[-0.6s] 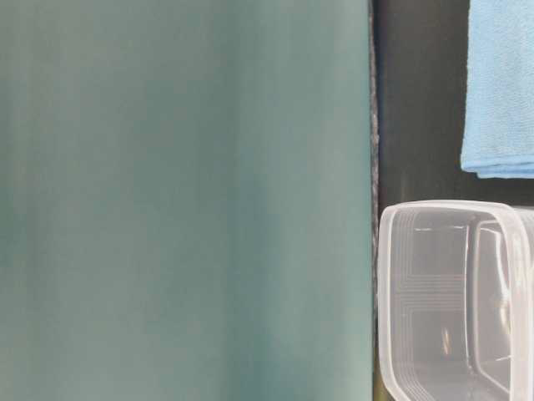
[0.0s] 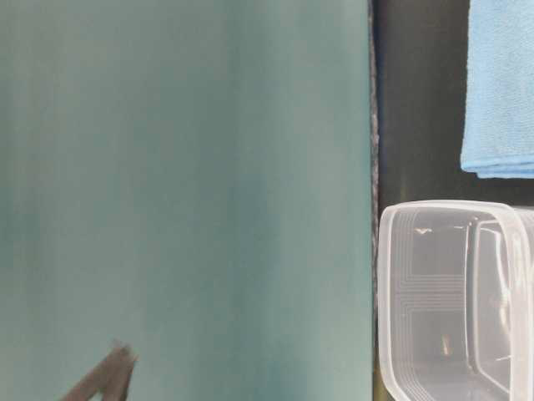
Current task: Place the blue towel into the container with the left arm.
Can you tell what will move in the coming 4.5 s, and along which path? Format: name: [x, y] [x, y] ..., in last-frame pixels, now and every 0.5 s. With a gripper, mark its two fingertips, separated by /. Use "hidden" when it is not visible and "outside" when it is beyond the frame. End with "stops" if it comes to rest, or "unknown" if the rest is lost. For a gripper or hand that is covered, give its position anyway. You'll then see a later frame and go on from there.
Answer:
blue towel: [502, 88] [502, 88] [502, 88] [502, 88] [503, 87] [477, 93] [260, 163] [264, 293] [311, 304] [452, 307]
black robot gripper: [133, 354]/[119, 345] [212, 236]/[202, 227] [311, 126]/[304, 116] [470, 73]/[466, 58] [532, 55]/[531, 40] [485, 70]/[481, 67] [231, 171]/[226, 167] [236, 301]/[231, 295] [266, 319]/[259, 311] [307, 322]/[288, 300]

